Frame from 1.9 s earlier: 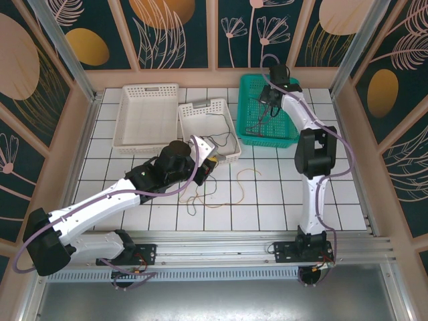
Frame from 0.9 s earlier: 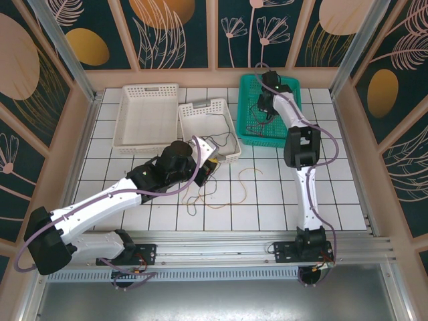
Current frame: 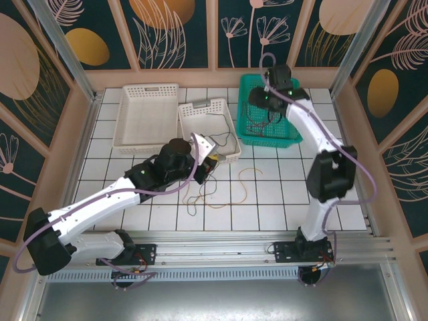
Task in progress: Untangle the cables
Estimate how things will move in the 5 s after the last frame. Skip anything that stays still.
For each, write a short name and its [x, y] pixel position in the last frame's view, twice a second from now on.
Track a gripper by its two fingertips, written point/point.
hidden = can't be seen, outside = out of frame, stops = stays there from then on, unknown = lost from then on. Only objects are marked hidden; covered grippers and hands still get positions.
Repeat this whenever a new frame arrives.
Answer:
black cable: [203, 191] [206, 184] [208, 177] [206, 175] [205, 173] [204, 172] [206, 181] [204, 182] [201, 182] [198, 182] [197, 183]
yellow cable: [223, 193] [221, 189] [219, 185] [218, 183] [217, 181] [217, 180] [221, 184] [219, 184] [217, 184] [214, 184] [213, 185]
robot's left gripper: [216, 158]/[216, 158] [210, 141]/[211, 141] [203, 131]/[203, 132] [203, 132]/[203, 132] [202, 133]/[203, 133] [195, 135]/[195, 136] [198, 153]/[199, 153] [188, 159]/[189, 159] [182, 157]/[182, 157] stops
robot's right gripper: [253, 99]/[263, 101] [239, 155]/[249, 156] [225, 192]/[234, 191] [218, 199]/[227, 194] [218, 198]/[220, 197] [242, 168]/[242, 168] [264, 137]/[274, 140] [253, 160]/[262, 163] [223, 187]/[232, 188] [208, 198]/[218, 197] [198, 193]/[207, 196]

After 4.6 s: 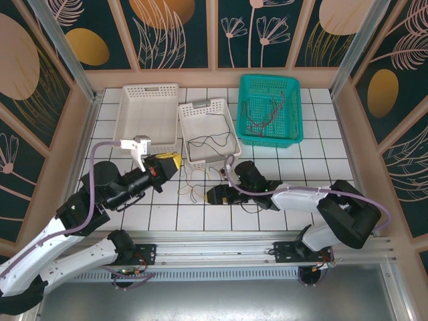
black cable: [197, 183] [197, 183] [195, 182] [196, 183] [197, 183] [197, 183] [199, 181] [204, 176] [215, 146] [225, 132] [223, 94]
yellow cable: [214, 185] [213, 185] [211, 185] [213, 185] [213, 185] [213, 185] [216, 185] [223, 183] [255, 181] [259, 183] [264, 183]
robot's left gripper: [180, 156]/[181, 156] [179, 157]/[180, 157] [178, 159]/[178, 159] [175, 161]/[175, 161] [177, 160]/[177, 160] [179, 158]/[179, 159] [180, 159]/[180, 159] [177, 159]/[178, 159] [163, 125]/[163, 125] [191, 60]/[192, 60] [157, 7]/[158, 8]
robot's right gripper: [206, 198]/[216, 198] [197, 194]/[206, 197] [196, 186]/[204, 191] [202, 179]/[208, 185] [206, 193]/[214, 198] [201, 198]/[209, 206] [207, 186]/[210, 190] [226, 175]/[226, 175] [275, 172]/[275, 172] [278, 180]/[278, 180] [281, 186]/[281, 186]

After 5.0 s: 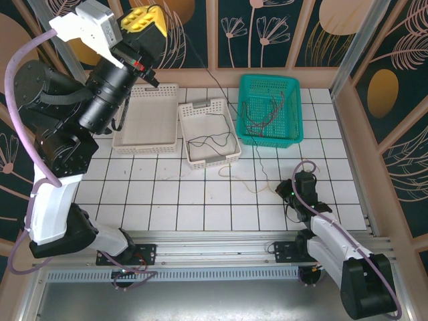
black cable: [223, 94] [210, 105] [175, 126] [140, 127] [137, 117] [176, 107] [204, 118] [206, 107] [206, 104] stops
yellow cable: [264, 183] [266, 180] [273, 177] [278, 178] [271, 176] [267, 175] [267, 175] [265, 177] stops
robot's left gripper: [157, 7]/[158, 8] [137, 20]/[137, 20] [96, 63]/[96, 63] [82, 91]/[83, 91] [138, 79]/[139, 79] [144, 24]/[145, 24] [193, 23]/[194, 24] outside [205, 8]/[205, 8] outside outside
robot's right gripper: [281, 186]/[281, 186] [285, 182]/[285, 182] [311, 171]/[312, 171] [320, 171]/[320, 171] [299, 162]/[299, 162] [293, 163]/[293, 164] [292, 163]/[292, 163] [289, 166]/[289, 166] stops

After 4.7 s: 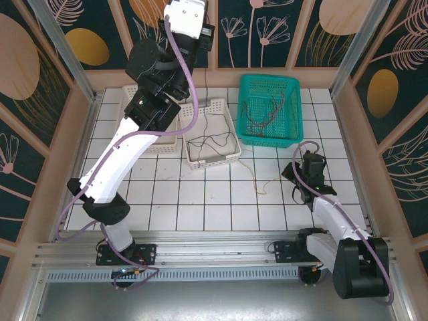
black cable: [206, 100] [201, 105] [197, 109] [207, 120] [202, 126] [201, 110] [201, 95] [203, 98] [213, 105] [212, 100] [202, 94]
yellow cable: [264, 177] [262, 177] [261, 177] [259, 175] [257, 175] stops
robot's left gripper: outside outside [175, 1]/[176, 1] [195, 47]/[196, 47] [195, 67]/[196, 68] [176, 15]/[177, 15] outside outside [208, 33]/[208, 33] [192, 9]/[192, 9] outside
robot's right gripper: [289, 167]/[289, 167] [289, 167]/[289, 167] [282, 168]/[282, 168] [278, 161]/[278, 161] [273, 160]/[273, 160] [270, 161]/[270, 161] stops

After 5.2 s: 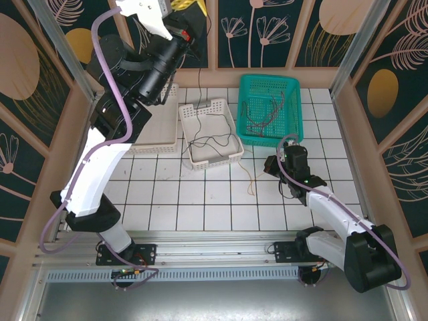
black cable: [199, 92] [219, 84] [217, 107] [213, 132] [212, 135] [211, 137] stops
yellow cable: [255, 175] [255, 175] [255, 175] [255, 175] [258, 164] [256, 149] [235, 116] [213, 82] [193, 72] [174, 76] [158, 81]
robot's left gripper: outside outside [209, 29]/[210, 29] [212, 75]/[212, 75] [213, 120]/[213, 120] [209, 134]/[218, 135] [201, 114]/[224, 116] [151, 96]/[180, 96] [95, 137]/[125, 129] [99, 151]/[128, 143] [101, 152]/[129, 145]
robot's right gripper: [268, 160]/[268, 160] [267, 161]/[267, 161] [269, 162]/[269, 162] [270, 162]/[270, 162] [271, 159]/[271, 159] [273, 129]/[274, 129] [264, 91]/[264, 91] [227, 52]/[227, 52] [177, 52]/[177, 52] [154, 55]/[154, 55] [155, 39]/[155, 39]

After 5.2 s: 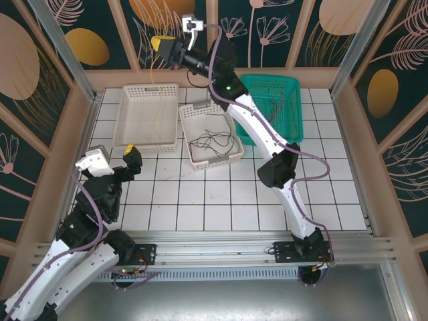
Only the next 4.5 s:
yellow cable: [156, 82] [165, 117] [160, 94] [168, 84] [160, 101] [157, 109] [151, 110] [154, 118] [164, 130] [170, 137]
robot's left gripper: [101, 152]/[130, 145] [118, 149]/[146, 146] [132, 151]/[160, 150] [134, 151]/[162, 151] [133, 151]/[160, 151] [132, 148]/[159, 147] [137, 128]/[165, 126] [149, 115]/[160, 115] [145, 111]/[145, 111] [152, 116]/[168, 117]
robot's right gripper: [153, 40]/[153, 40] [154, 89]/[154, 89] [150, 46]/[150, 46] [158, 44]/[158, 44] [151, 61]/[151, 61] [146, 72]/[146, 72] [136, 73]/[136, 73] [136, 74]/[136, 74] [151, 82]/[151, 82] [152, 94]/[152, 94]

